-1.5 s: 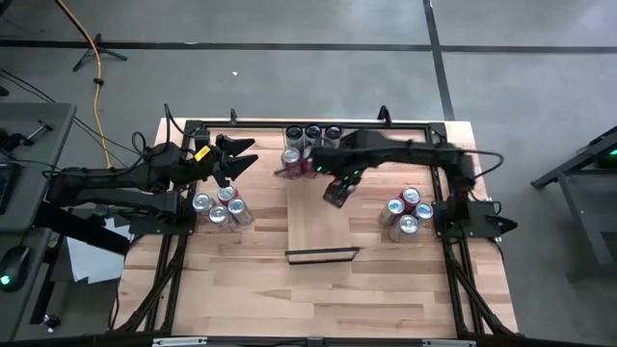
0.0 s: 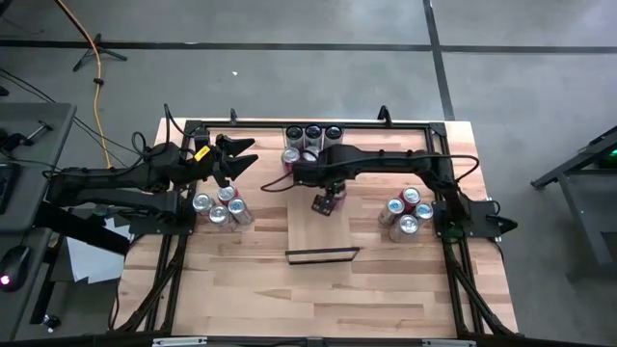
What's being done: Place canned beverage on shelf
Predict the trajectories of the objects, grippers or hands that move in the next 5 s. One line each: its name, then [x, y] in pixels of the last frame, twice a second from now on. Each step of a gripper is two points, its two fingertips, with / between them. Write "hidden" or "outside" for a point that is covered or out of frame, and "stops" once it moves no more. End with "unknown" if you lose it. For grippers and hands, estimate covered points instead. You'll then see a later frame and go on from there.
red soda can: [336, 197] [336, 197] [336, 198] [335, 199] hidden hidden hidden [333, 178] stops
robot's right gripper: [326, 200]/[336, 180] [328, 198]/[323, 175] [341, 201]/[329, 182] [347, 203]/[335, 186] [341, 197]/[341, 179] [338, 186]/[343, 169] [335, 185]/[339, 166] [330, 171]/[334, 151] [341, 175]/[347, 157] [333, 192]/[333, 192] [334, 185]/[334, 185]

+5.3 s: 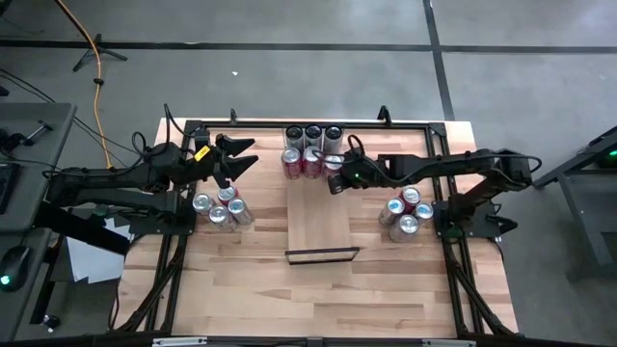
robot's left gripper: [255, 141]/[257, 155] [255, 141]/[257, 155] [255, 141]/[257, 155] [255, 141]/[257, 155] [258, 154]/[258, 161] [259, 159]/[259, 159] [259, 158]/[259, 158] [259, 158]/[259, 158] [258, 156]/[258, 157] [254, 145]/[259, 158] [249, 143]/[257, 159]
robot's right gripper: [336, 178]/[336, 178] [334, 172]/[334, 172] [333, 174]/[333, 174] [342, 164]/[342, 164] stops

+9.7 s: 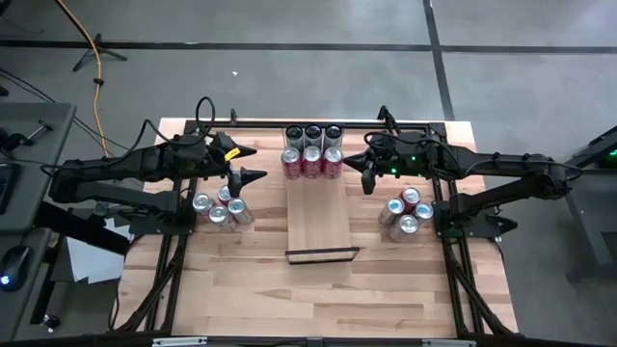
robot's left gripper: [257, 152]/[265, 169] [257, 152]/[265, 169] [257, 155]/[264, 171] [233, 183]/[245, 197] [238, 194]/[243, 214] [237, 195]/[239, 215] [238, 200]/[239, 212] [257, 188]/[258, 200] [291, 178]/[291, 190] [293, 187]/[292, 198] [296, 187]/[294, 200]

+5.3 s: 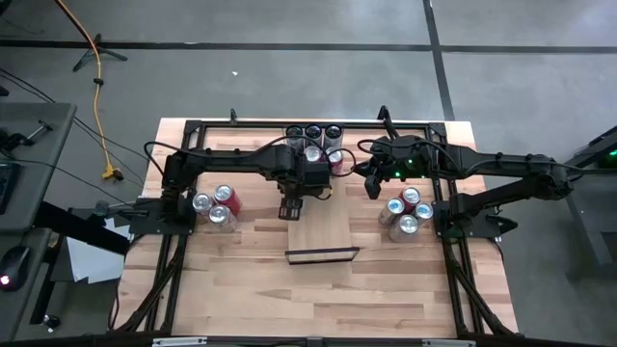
robot's left gripper: [297, 188]/[296, 201] [299, 189]/[298, 202] [301, 187]/[301, 200] [302, 186]/[302, 200] [302, 185]/[302, 199] [302, 187]/[300, 204] [297, 182]/[294, 207] [295, 164]/[299, 192] [280, 172]/[286, 194] [280, 173]/[284, 189] [275, 172]/[275, 173]

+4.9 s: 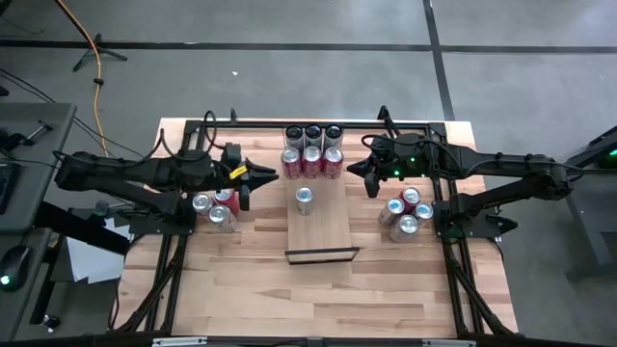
slim silver can with blue tab: [305, 201] [305, 201] [305, 201] [305, 201] [304, 200] [303, 199] [300, 190] stops
robot's right gripper: [348, 168]/[348, 168] [347, 167]/[347, 167] [341, 174]/[341, 174] [322, 212]/[322, 212] [312, 212]/[312, 212] [309, 203]/[309, 203] [306, 191]/[306, 191] [308, 207]/[308, 207] [308, 207]/[308, 207] [306, 205]/[306, 205] [303, 199]/[303, 199]

